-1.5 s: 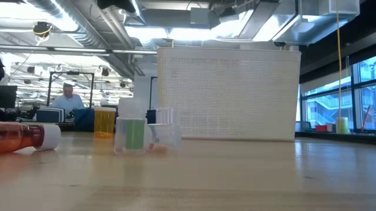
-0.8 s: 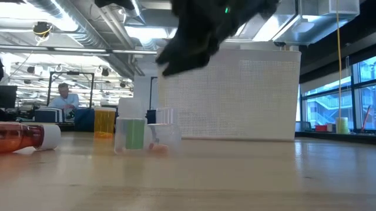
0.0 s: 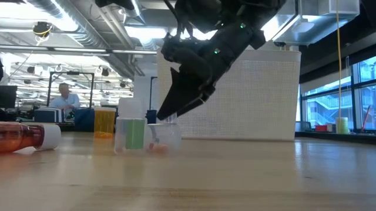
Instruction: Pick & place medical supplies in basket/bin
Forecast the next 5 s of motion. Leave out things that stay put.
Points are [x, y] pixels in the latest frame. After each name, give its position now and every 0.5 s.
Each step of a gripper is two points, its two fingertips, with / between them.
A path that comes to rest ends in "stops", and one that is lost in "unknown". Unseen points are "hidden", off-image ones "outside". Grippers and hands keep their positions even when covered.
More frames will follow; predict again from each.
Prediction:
small white and purple box: [166, 124] [166, 75] [166, 27] [200, 2] hidden hidden hidden hidden hidden hidden hidden
robot's left gripper: [132, 9]/outside [132, 9]/outside [130, 5]/outside [129, 1]/outside [129, 1]/outside [129, 1]/outside [129, 1]/outside [129, 3]/outside [109, 35]/[114, 26] [120, 57]/[127, 55] [116, 74]/[128, 74]
robot's right gripper: [158, 115]/[166, 117] [160, 115]/[164, 116] [162, 6]/[165, 15] [208, 5]/[211, 11] [237, 79]/[243, 82] [249, 108]/[256, 112] [250, 111]/[259, 115] [239, 101]/[250, 107] [219, 35]/[228, 45] outside outside

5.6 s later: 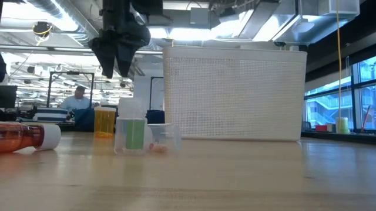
amber pill bottle: [105, 123] [105, 123] [105, 123] [105, 123] [105, 119] [119, 83] [139, 36] hidden hidden hidden hidden
robot's left gripper: [109, 78]/[123, 77] [102, 103]/[117, 101] [94, 116]/[109, 116] [97, 116]/[113, 116] [100, 116]/[111, 116] [114, 87]/[122, 80] outside outside outside outside outside

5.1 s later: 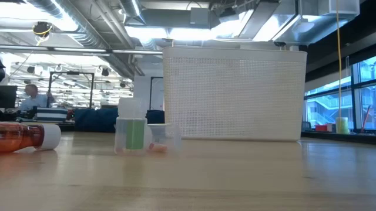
robot's left gripper: outside outside outside outside outside outside outside outside outside [111, 19]/[111, 1] [76, 19]/outside
robot's right gripper: outside outside outside outside outside [226, 29]/[232, 29] [243, 74]/[245, 71] [247, 88]/[247, 85] [258, 112]/[256, 108] [260, 116]/[259, 111] [244, 90]/[247, 86]

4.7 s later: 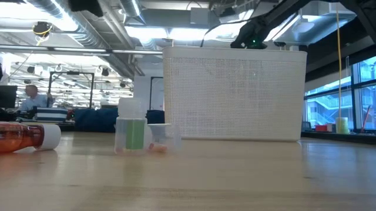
robot's left gripper: [100, 16]/outside [64, 27]/[65, 8] outside outside outside outside outside outside outside outside outside
robot's right gripper: [262, 115]/[261, 108] [224, 62]/[231, 65] [210, 35]/[215, 44] [206, 30]/[211, 40] [206, 30]/[210, 40] [206, 30]/[210, 40] [204, 29]/[208, 38] stops

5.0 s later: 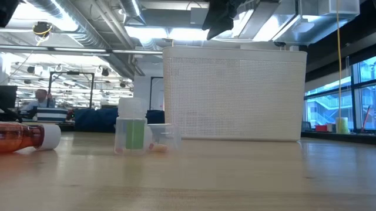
grey-white medicine package: hidden hidden hidden hidden [88, 7] hidden hidden hidden hidden hidden [209, 9]
robot's left gripper: outside outside outside outside [79, 28]/[76, 16] outside outside outside outside outside outside
robot's right gripper: [203, 28]/[207, 38] [202, 28]/[208, 38] [202, 28]/[208, 38] [198, 25]/[205, 36] outside outside outside outside outside outside [231, 42]/[237, 42]

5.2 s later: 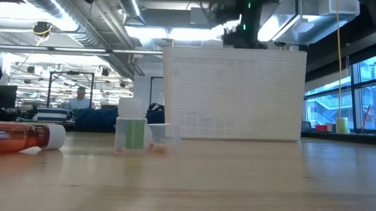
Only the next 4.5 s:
orange syrup bottle with white cap: [28, 137] [28, 137] [28, 137] [28, 137] [28, 137] [29, 131] [32, 118] hidden hidden hidden
robot's left gripper: outside outside [124, 3]/outside [93, 54]/[90, 30] [46, 126]/[56, 120] [29, 143]/[36, 142] [47, 119]/[49, 116] [132, 11]/[134, 0] outside outside
robot's right gripper: [240, 71]/[246, 71] [250, 108]/[255, 107] [249, 112]/[255, 110] [248, 112]/[257, 110] [249, 112]/[256, 110] [249, 112]/[256, 110] [248, 106]/[255, 103] [202, 43]/[208, 51] outside outside

